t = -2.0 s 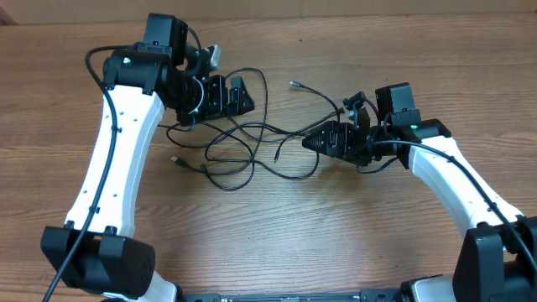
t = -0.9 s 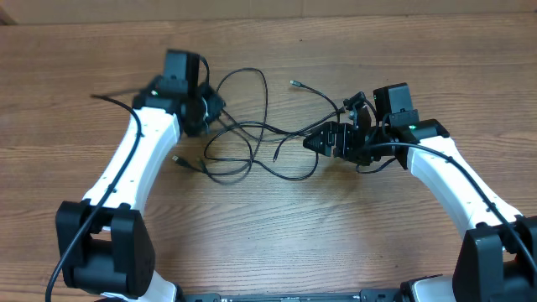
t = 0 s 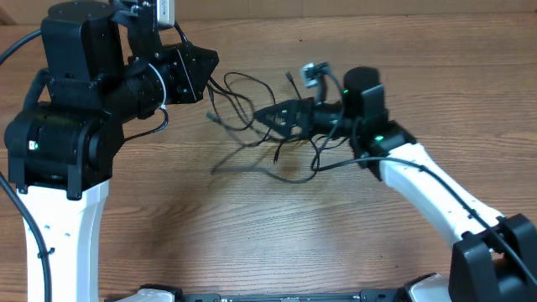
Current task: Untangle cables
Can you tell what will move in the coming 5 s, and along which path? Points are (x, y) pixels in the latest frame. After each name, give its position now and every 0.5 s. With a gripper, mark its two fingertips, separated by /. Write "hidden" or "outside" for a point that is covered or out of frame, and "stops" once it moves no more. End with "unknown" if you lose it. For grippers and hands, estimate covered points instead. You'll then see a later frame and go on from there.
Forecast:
long black cable with silver plug: (241, 128) (235, 111) (223, 82) (135, 126) (92, 153) (73, 144) (83, 118) (90, 114) stops
thin black cable: (273, 122) (268, 126) (314, 116) (384, 121) (399, 118) (399, 116) (391, 116) (385, 116) stops
black USB cable: (284, 141) (264, 158) (289, 168) (362, 170) (377, 170) stops
robot's left gripper: (216, 57)/(216, 57) (220, 28)/(220, 28) (157, 18)/(158, 18) (100, 41)/(100, 40) (58, 95)/(58, 94) (12, 37)/(12, 37) outside outside (63, 108)/(87, 71) (117, 129)/(108, 98) (123, 126)/(112, 96)
robot's right gripper: (255, 117)/(273, 112) (213, 155)/(244, 152) (305, 130)/(338, 146) (395, 124)/(419, 152) (386, 124)/(413, 149) (371, 101)/(401, 124) (339, 109)/(373, 127) (321, 120)/(355, 134) (320, 124)/(355, 138) (322, 130)/(356, 144) (323, 137)/(357, 151)

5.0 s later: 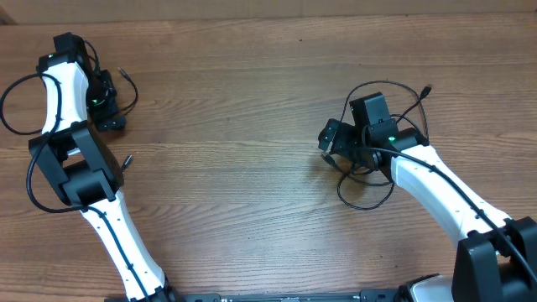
long black cable with silver plug: (91, 114) (91, 114) (88, 100) (86, 85) (69, 64) (21, 31) (53, 49) (44, 33) (75, 73) (91, 71) (91, 71)
robot's left gripper: (123, 126)/(112, 96) (103, 112)/(92, 78) (111, 118)/(93, 89) (113, 117)/(112, 117) (72, 75)/(72, 74) (16, 0)/(16, 0) (40, 51)/(40, 51) (40, 46)/(40, 46) (87, 86)/(88, 86) (99, 95)/(111, 61) (66, 74)/(89, 35)
robot's right gripper: (323, 137)/(357, 151) (323, 142)/(357, 156) (323, 149)/(357, 162) (323, 148)/(357, 161) (322, 147)/(356, 161) (321, 143)/(355, 156) (323, 150)/(358, 164) (323, 150)/(357, 164) (323, 150)/(357, 164) (324, 152)/(358, 166) (299, 140)/(328, 148)

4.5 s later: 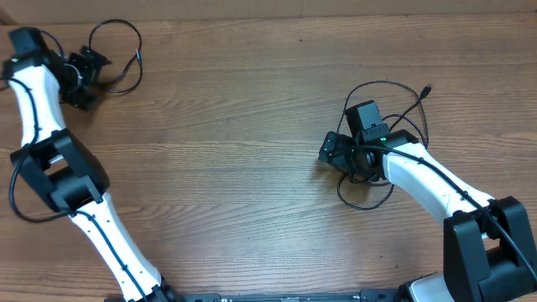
thin black cable: (384, 116) (384, 116) (384, 116) (384, 116) (384, 116) (384, 116) (384, 116) (384, 116) (359, 111) (333, 106) (310, 94)
black USB cable: (377, 170) (377, 170) (377, 170) (377, 170) (377, 170) (377, 170) (377, 170) (377, 170) (360, 159) (344, 147) (330, 133)
robot's left gripper: (99, 95)/(111, 61) (66, 74)/(89, 35) (161, 69)/(199, 47) (184, 70)/(228, 59) (182, 74)/(227, 63) (182, 77)/(226, 66) (181, 75)/(226, 65) (181, 75)/(226, 65) (180, 78)/(224, 68) (160, 85)/(201, 70) (230, 78)/(258, 85)
robot's right gripper: (324, 152)/(358, 166) (299, 140)/(328, 148) (368, 111)/(402, 131) (371, 139)/(407, 147) (362, 154)/(396, 158) (362, 163)/(395, 159) (371, 158)/(398, 156) (373, 154)/(391, 155) (372, 148)/(372, 148) (296, 90)/(296, 90) (305, 60)/(305, 60)

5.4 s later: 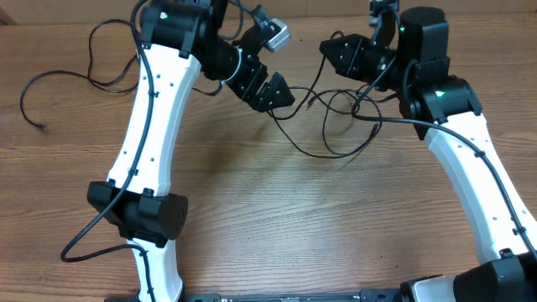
thin black cable: (319, 86) (328, 71) (319, 86) (295, 77) (227, 90) (105, 158) (46, 194) (24, 229) (21, 221) (21, 201) (23, 194)
robot's left gripper: (267, 78)/(293, 100) (292, 76)/(319, 96) (311, 93)/(312, 93) (313, 73)/(313, 73) (214, 40)/(214, 40) (78, 88)/(78, 88) outside outside outside outside (54, 217)/(54, 217)
robot's right gripper: (324, 48)/(324, 48) (330, 32)/(330, 32) (346, 61)/(353, 68) (353, 100)/(381, 118) (353, 119)/(385, 135) (350, 124)/(385, 140) stops

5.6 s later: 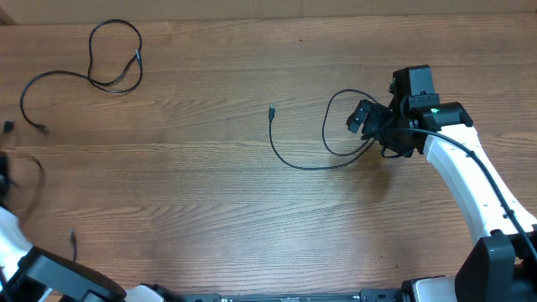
thin black cable: (25, 186) (17, 172) (11, 165) (6, 168) (7, 171) (27, 169) (47, 168) (51, 165) (36, 147) (19, 138) (14, 152)
robot's left gripper: outside outside outside outside outside (1, 152)/(1, 152) (41, 161)/(41, 160) (61, 183)/(61, 183) (44, 142)/(45, 142) outside outside

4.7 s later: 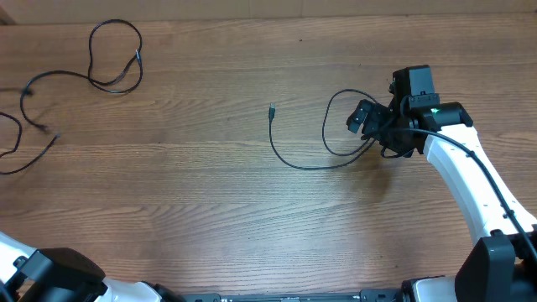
thin black cable: (15, 139) (13, 161) hidden (21, 197) (35, 207) stops
robot's left gripper: outside outside outside outside outside/(32, 130) (110, 139)/(137, 110) (185, 145)/(223, 132) (209, 144)/(250, 139) (246, 122)/(285, 117) (230, 137)/(270, 132) (224, 137)/(265, 132)
robot's right gripper: (351, 122)/(386, 139) (351, 122)/(386, 139) (351, 122)/(386, 139) (351, 123)/(386, 139) (351, 122)/(386, 139) (351, 122)/(386, 139) (359, 119)/(396, 135) (351, 120)/(383, 144) (420, 117)/(440, 155) (376, 129)/(399, 161) (364, 137)/(385, 160)

